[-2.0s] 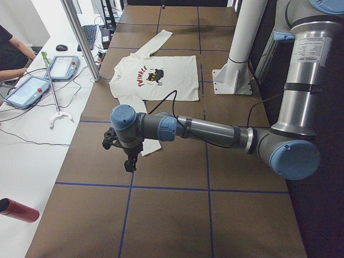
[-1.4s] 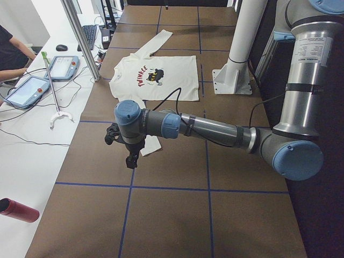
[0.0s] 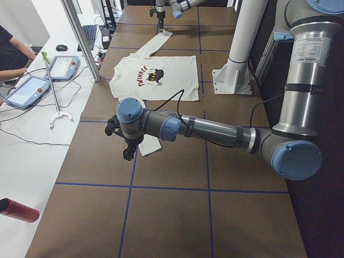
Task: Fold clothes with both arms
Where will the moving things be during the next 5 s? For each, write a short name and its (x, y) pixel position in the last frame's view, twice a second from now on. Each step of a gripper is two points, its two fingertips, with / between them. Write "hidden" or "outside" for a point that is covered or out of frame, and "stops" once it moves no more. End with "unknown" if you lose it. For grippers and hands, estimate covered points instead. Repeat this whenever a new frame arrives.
robot's left gripper: (132, 157)/(141, 141) (132, 157)/(140, 140) (132, 157)/(140, 140) (131, 156)/(139, 140) (130, 155)/(139, 139) (132, 151)/(141, 135) (144, 148)/(148, 134) (145, 159)/(148, 147) (144, 159)/(147, 150) (145, 147)/(145, 147) (147, 108)/(147, 108)
robot's right gripper: (161, 32)/(162, 28) (163, 31)/(164, 30) (159, 30)/(159, 30) (144, 43)/(144, 43) (144, 77)/(144, 76) (146, 91)/(148, 89) (146, 71)/(151, 70) (151, 56)/(155, 54) (152, 55)/(156, 53) (152, 55)/(156, 54) (154, 46)/(157, 45)

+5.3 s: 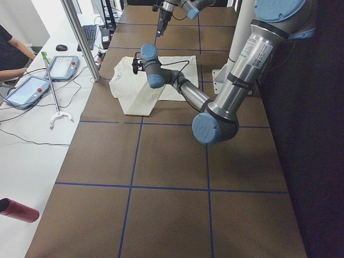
robot's left gripper: (153, 78)/(153, 78) (160, 47)/(160, 46) (161, 45)/(161, 43) (158, 54)/(158, 44) (159, 69)/(159, 58) (161, 74)/(161, 63) (161, 74)/(161, 63) (162, 74)/(161, 62) (162, 74)/(161, 62) (162, 74)/(161, 62) (172, 76)/(169, 65)
robot's right gripper: (158, 37)/(161, 35) (163, 20)/(165, 18) (165, 16)/(167, 14) (168, 22)/(170, 21) (178, 39)/(181, 37) (192, 53)/(195, 50) (196, 57)/(199, 53) (195, 58)/(198, 54) (194, 58)/(197, 55) (195, 57)/(195, 57) (194, 55)/(194, 55)

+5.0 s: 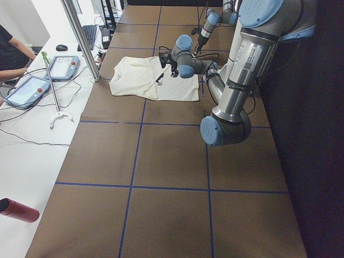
robot's left gripper: (172, 76)/(168, 64) (189, 89)/(185, 80) (194, 100)/(190, 93) (197, 101)/(193, 95) (199, 102)/(196, 97) (199, 101)/(198, 99) (199, 96)/(199, 96) (205, 91)/(205, 91) (211, 89)/(211, 89) (183, 84)/(183, 84) (151, 90)/(151, 90)
robot's right gripper: (194, 55)/(194, 55) (193, 54)/(193, 54) (193, 54)/(193, 54) (193, 54)/(193, 54) (193, 54)/(193, 54) (193, 54)/(193, 54) (193, 54)/(194, 54) (198, 52)/(198, 52) (202, 48)/(202, 48) (185, 50)/(185, 50) (158, 51)/(158, 51)

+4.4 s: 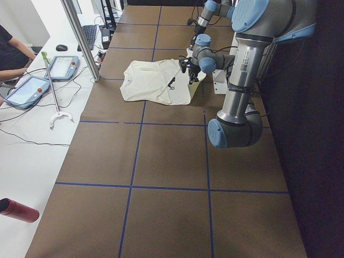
cream long-sleeve shirt: (161, 81) (155, 81) (148, 81) (146, 81) (145, 82) (144, 83) (144, 83) (144, 83) (144, 83) (148, 81) (157, 76)
robot's left gripper: (190, 84)/(190, 84) (156, 88)/(156, 88) (135, 97)/(135, 97) (127, 101)/(127, 101) (126, 102)/(126, 101) (125, 100)/(125, 98) (125, 102)/(125, 99) stops
robot's right gripper: (189, 49)/(189, 49) (162, 51)/(162, 51) (143, 53)/(143, 53) (136, 55)/(136, 55) (135, 57)/(135, 57) (137, 58)/(139, 55) (150, 58)/(153, 56) (157, 58)/(160, 55) (160, 60)/(163, 57) (164, 60)/(165, 60) (171, 55)/(171, 55)

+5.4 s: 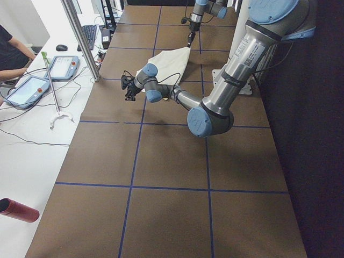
cream long-sleeve shirt: (164, 72) (172, 71) (180, 70) (183, 70) (183, 70) (183, 70) (180, 71) (174, 73) (161, 79) (154, 82) (154, 82)
robot's left gripper: (126, 100)/(126, 97) (135, 89)/(135, 85) (162, 85)/(160, 80) (177, 91)/(175, 86) (179, 93)/(177, 89) (178, 93)/(176, 90) (175, 93)/(175, 92) (157, 93)/(157, 92) (127, 89)/(127, 89) (134, 82)/(133, 78) (141, 83)/(140, 79)
robot's right gripper: (189, 47)/(189, 47) (212, 49)/(212, 49) (203, 48)/(205, 46) (187, 46)/(190, 44) (186, 47)/(189, 45) (186, 47)/(189, 45) (186, 46)/(189, 45) (186, 46)/(189, 45) (185, 49)/(189, 47) (182, 59)/(187, 58) (181, 67)/(185, 66)

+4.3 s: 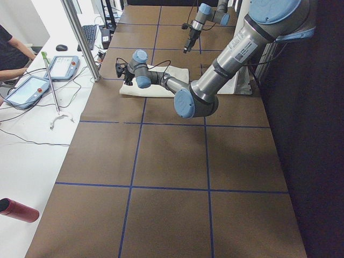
robot's left gripper: (126, 83)/(126, 82) (140, 82)/(139, 78) (141, 83)/(140, 78) (141, 83)/(141, 78) (141, 83)/(141, 79) (142, 84)/(141, 79) (142, 84)/(141, 80) (142, 84)/(141, 80) (142, 84)/(141, 80) (150, 83)/(149, 79) (175, 88)/(173, 82)
robot's right gripper: (184, 53)/(188, 52) (181, 65)/(186, 63) (181, 69)/(184, 67) (182, 69)/(185, 67) (183, 70)/(185, 68) (182, 70)/(185, 68) (182, 70)/(184, 68) (182, 70)/(184, 69) (183, 70)/(183, 69) (183, 67)/(183, 66) (183, 66)/(183, 65)

